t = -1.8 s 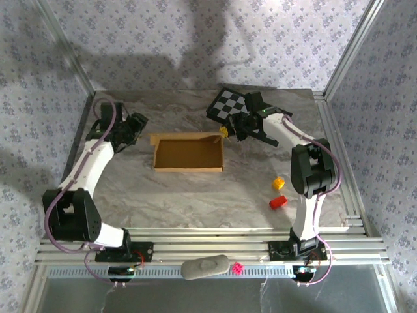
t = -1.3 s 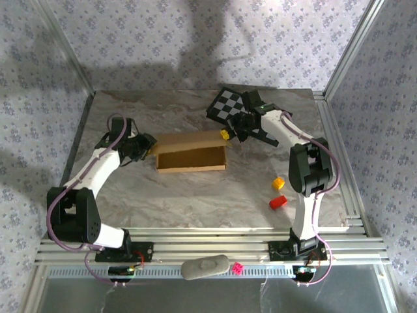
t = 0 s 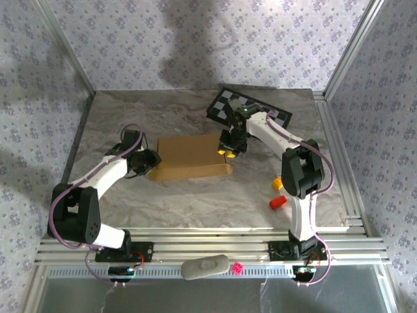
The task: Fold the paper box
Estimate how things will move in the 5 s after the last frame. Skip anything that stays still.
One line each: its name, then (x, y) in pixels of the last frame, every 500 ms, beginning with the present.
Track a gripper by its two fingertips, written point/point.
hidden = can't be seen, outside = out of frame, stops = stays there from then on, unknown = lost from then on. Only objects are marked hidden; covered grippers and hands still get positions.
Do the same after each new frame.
robot's left gripper: (152, 166)/(158, 161) (147, 162)/(156, 156) (152, 179)/(160, 174) (152, 175)/(161, 170) (155, 175)/(163, 169) (155, 175)/(162, 170) (155, 176)/(162, 171) (155, 178)/(162, 173) (155, 177)/(162, 173) stops
robot's right gripper: (222, 153)/(228, 155) (224, 156)/(234, 158) (221, 167)/(230, 168) (220, 168)/(229, 169) (218, 168)/(227, 171) (219, 169)/(226, 171) (220, 170)/(226, 173) (220, 171)/(226, 173) (223, 170)/(227, 171) (224, 169)/(226, 169) (224, 168)/(226, 167)

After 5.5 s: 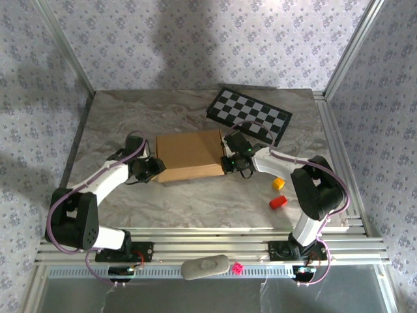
robot's left gripper: (156, 175)/(163, 170) (147, 146)/(156, 140) (159, 141)/(168, 138) (158, 145)/(167, 142) (159, 145)/(167, 142) (158, 146)/(166, 143) (156, 154)/(164, 151) (169, 165)/(176, 162) (173, 169)/(181, 164) stops
robot's right gripper: (225, 166)/(227, 166) (227, 167)/(229, 166) (225, 163)/(227, 162) (226, 162)/(229, 162) (229, 167)/(231, 166) (227, 159)/(229, 159) (223, 149)/(224, 150) (213, 141)/(215, 142) (211, 145)/(212, 145) (212, 155)/(213, 156) (210, 167)/(212, 168)

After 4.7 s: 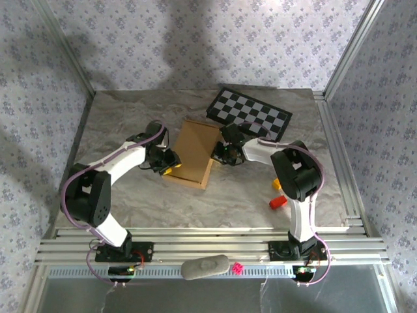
brown cardboard box: (192, 154) (193, 156) (193, 157) (192, 157) (192, 157) (190, 157) (182, 159) (180, 159) (179, 159) (181, 158) (184, 158)
robot's left gripper: (172, 170)/(179, 166) (172, 170)/(179, 165) (165, 157)/(173, 151) (160, 162)/(166, 158) (163, 163)/(167, 159) (162, 168)/(167, 164) (157, 176)/(162, 170) (145, 156)/(149, 150) (151, 151)/(154, 147) (157, 150)/(159, 146) (160, 149)/(163, 144)
robot's right gripper: (212, 159)/(213, 160) (211, 170)/(212, 171) (210, 175)/(212, 176) (207, 186)/(209, 186) (200, 191)/(201, 192) (198, 190)/(199, 191) (199, 189)/(200, 190) (212, 147)/(213, 148) (208, 140)/(210, 141) (201, 140)/(202, 141) (204, 138)/(206, 139)

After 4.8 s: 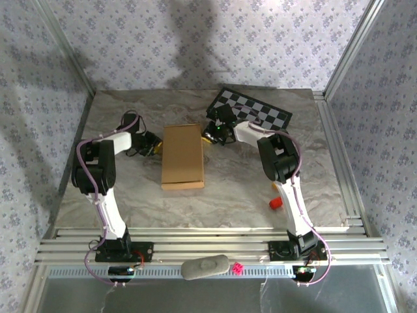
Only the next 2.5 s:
robot's left gripper: (160, 148)/(162, 145) (148, 144)/(156, 133) (114, 142)/(131, 126) (97, 183)/(120, 170) (101, 183)/(124, 175) (106, 165)/(128, 157)
robot's right gripper: (202, 138)/(204, 139) (218, 131)/(225, 136) (302, 115)/(320, 133) (298, 174)/(321, 185) (287, 167)/(310, 173) (281, 148)/(304, 151)

